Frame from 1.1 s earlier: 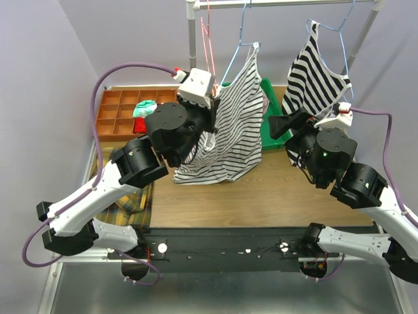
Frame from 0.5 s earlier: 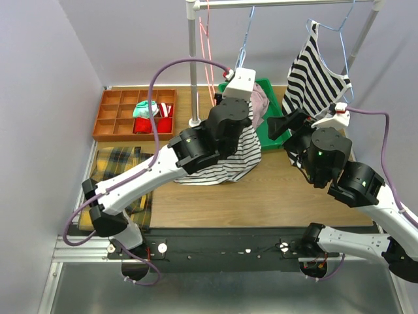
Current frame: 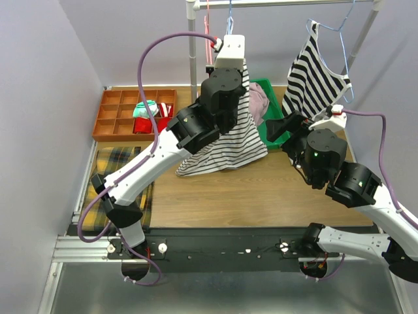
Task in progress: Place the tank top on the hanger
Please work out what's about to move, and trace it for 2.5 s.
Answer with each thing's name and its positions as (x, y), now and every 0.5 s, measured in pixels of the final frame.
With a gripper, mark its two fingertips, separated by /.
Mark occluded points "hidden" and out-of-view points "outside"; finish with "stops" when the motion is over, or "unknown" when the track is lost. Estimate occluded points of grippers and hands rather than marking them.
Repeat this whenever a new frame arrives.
light blue hanger: (230, 43) (231, 46) (230, 47) (228, 51) (227, 55) (226, 58)
robot's left gripper: (226, 67)/(226, 67) (226, 72)/(226, 72) (224, 78)/(224, 78) (205, 84)/(225, 86) (220, 96)/(240, 105) (222, 148)/(238, 156)
robot's right gripper: (269, 120)/(290, 130) (266, 125)/(287, 134) (263, 129)/(284, 138) (260, 136)/(281, 144) (250, 155)/(272, 161) (259, 171)/(279, 179)

